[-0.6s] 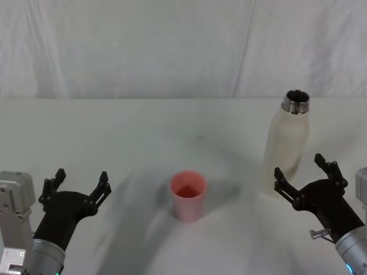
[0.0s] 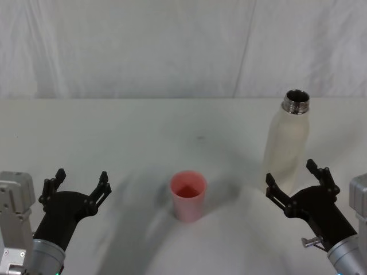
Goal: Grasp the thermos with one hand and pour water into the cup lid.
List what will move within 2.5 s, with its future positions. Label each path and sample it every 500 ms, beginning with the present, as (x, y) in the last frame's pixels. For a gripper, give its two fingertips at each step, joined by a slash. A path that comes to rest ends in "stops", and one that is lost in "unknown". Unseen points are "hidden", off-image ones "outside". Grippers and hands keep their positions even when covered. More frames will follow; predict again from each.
robot's right gripper: (269, 172)/(308, 160) (260, 178)/(298, 167) stops

